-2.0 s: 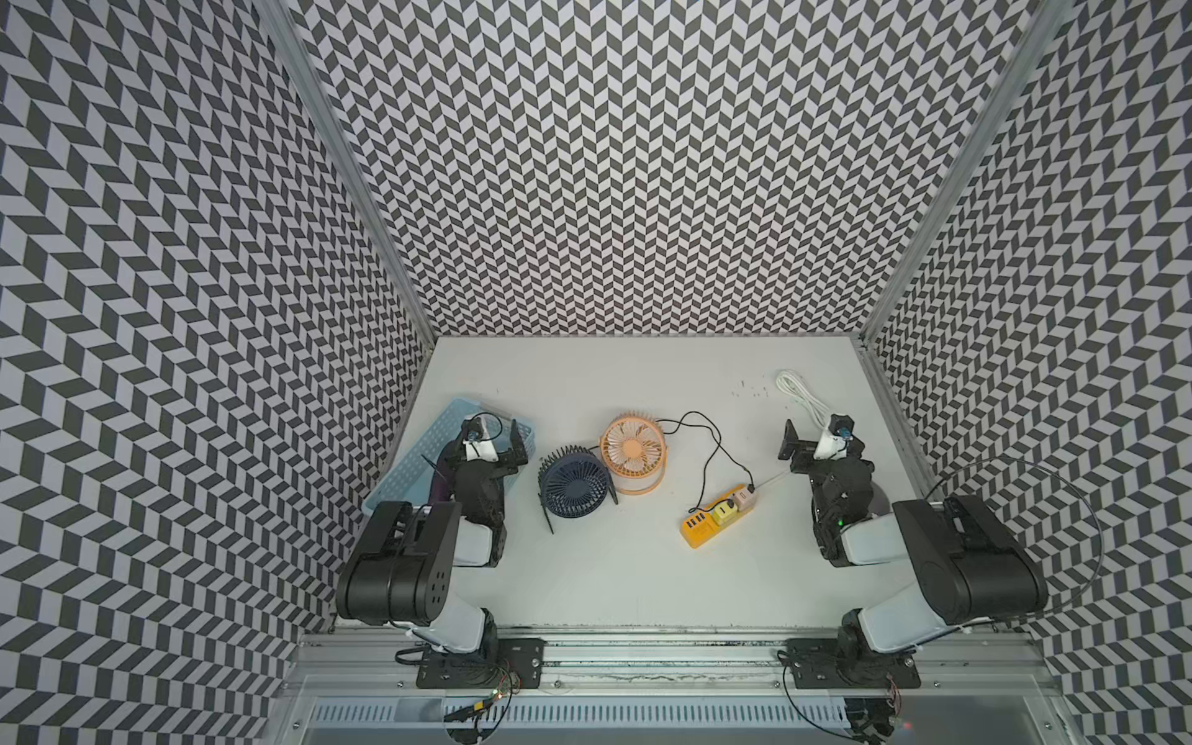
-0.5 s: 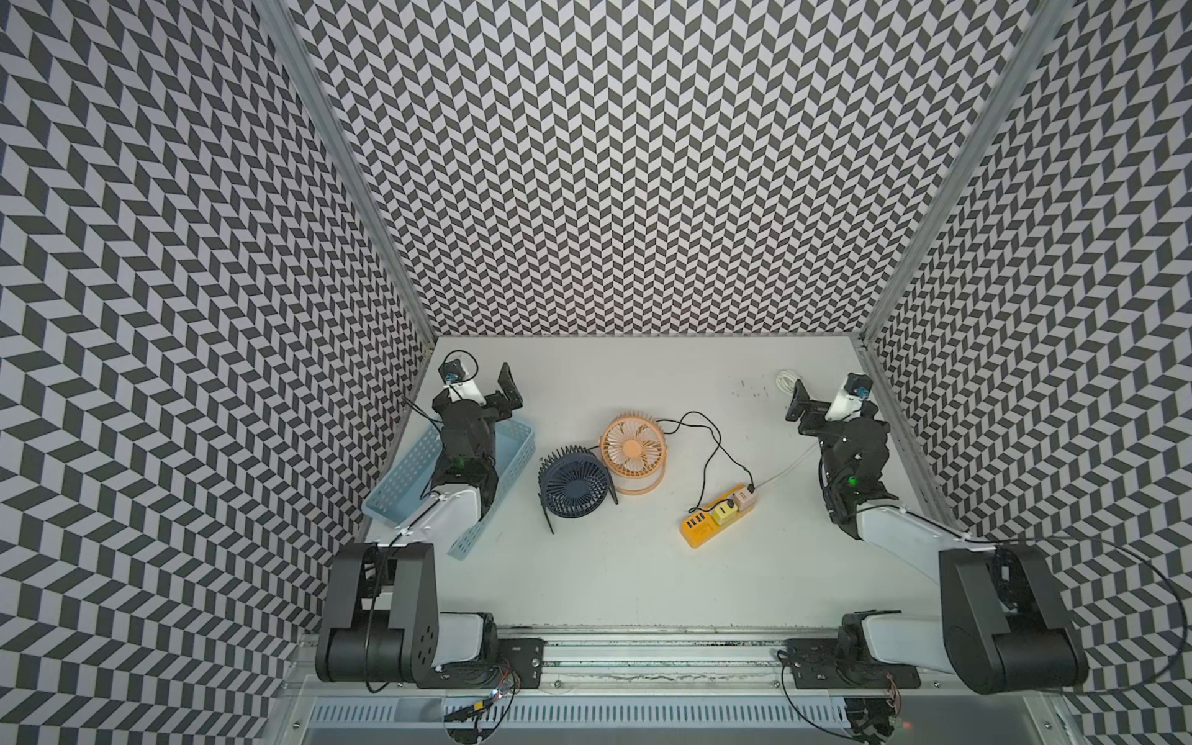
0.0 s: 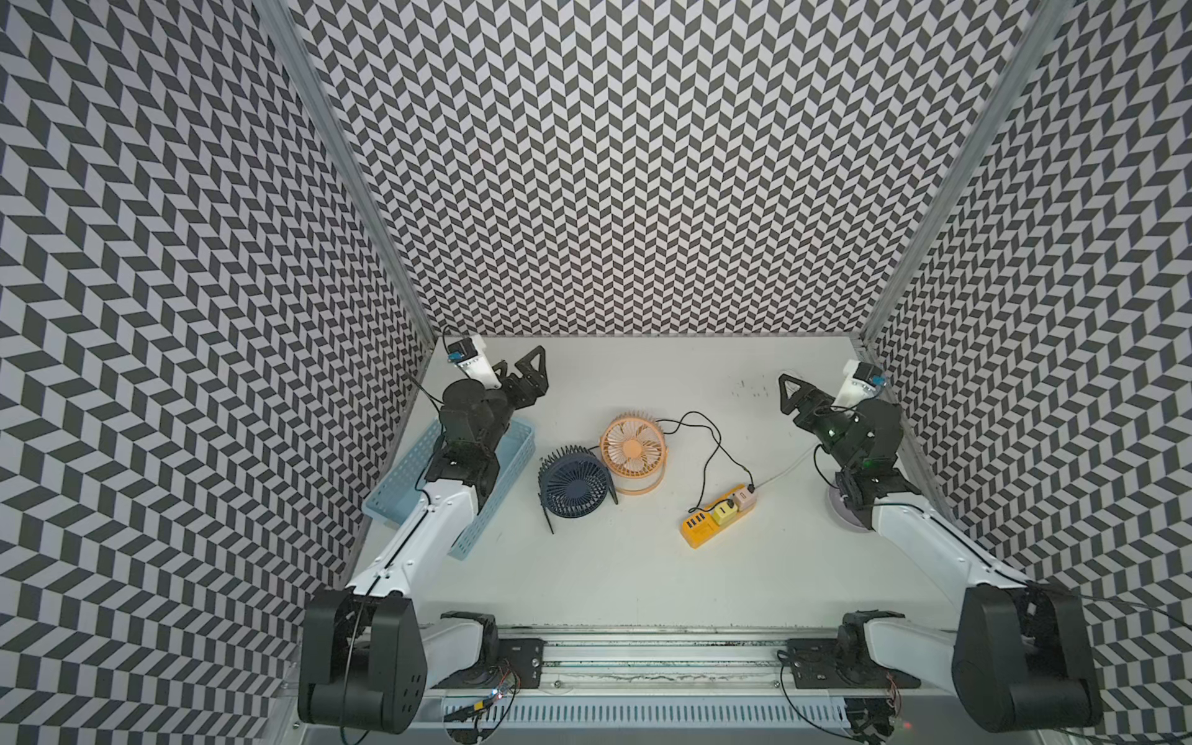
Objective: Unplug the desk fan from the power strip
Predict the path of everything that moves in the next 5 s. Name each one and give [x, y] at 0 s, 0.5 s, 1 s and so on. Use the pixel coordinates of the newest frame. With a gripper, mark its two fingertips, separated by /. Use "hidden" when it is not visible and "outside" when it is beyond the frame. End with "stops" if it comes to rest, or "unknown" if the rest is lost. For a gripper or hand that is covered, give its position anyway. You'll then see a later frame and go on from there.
robot's left gripper: [507, 363]/[541, 352] [585, 429]/[613, 429] [653, 490]/[679, 504] [672, 522]/[696, 542] [692, 515]/[717, 542] [695, 503]/[718, 528] [690, 538]/[708, 566] [711, 515]/[732, 544] [701, 508]/[723, 535] [693, 515]/[714, 539] [690, 515]/[710, 537]
robot's right gripper: [782, 376]/[808, 391] [741, 398]/[768, 407] [742, 431]/[772, 441] [745, 454]/[776, 462] [744, 461]/[775, 469] [745, 465]/[776, 472] [746, 467]/[777, 475] [747, 466]/[778, 473] [747, 474]/[777, 480] stops

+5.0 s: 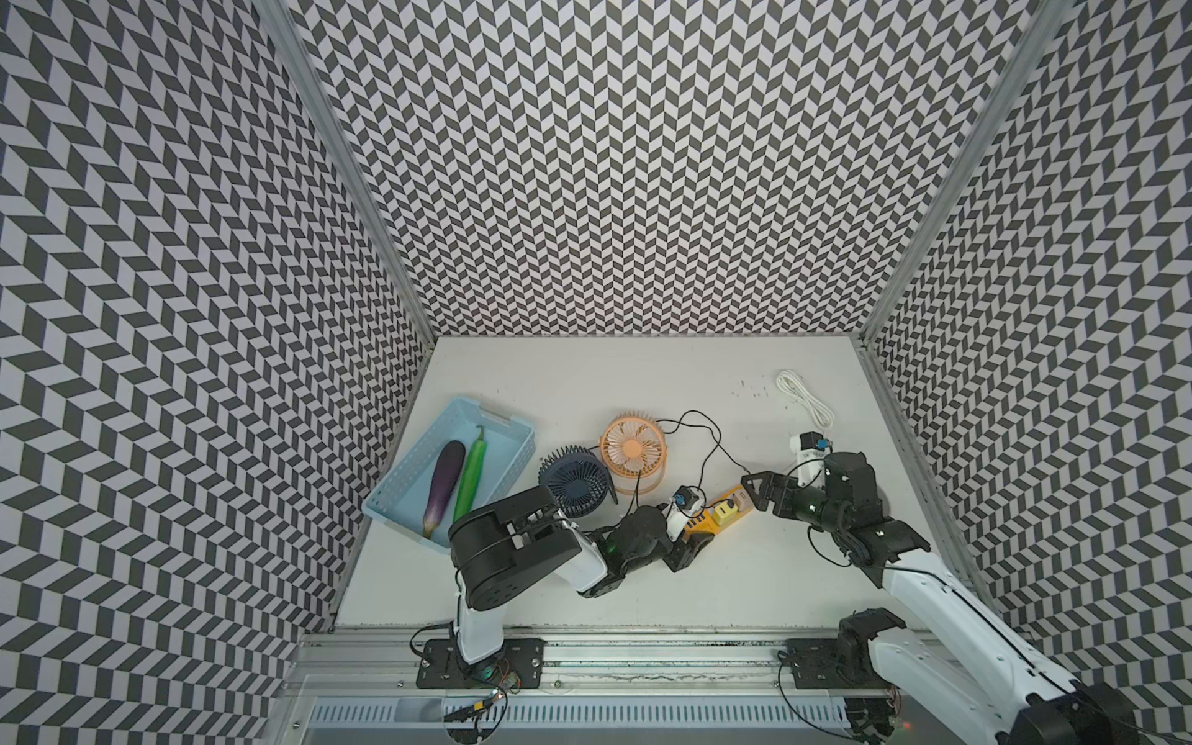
robot's right gripper: [742, 480]/[773, 486] [738, 483]/[771, 489] [736, 486]/[769, 491] [734, 490]/[765, 494] [733, 489]/[766, 492] [733, 489]/[765, 492] [732, 487]/[764, 490] [732, 483]/[763, 484] [725, 489]/[756, 487] [725, 490]/[752, 488] [726, 489]/[746, 487]

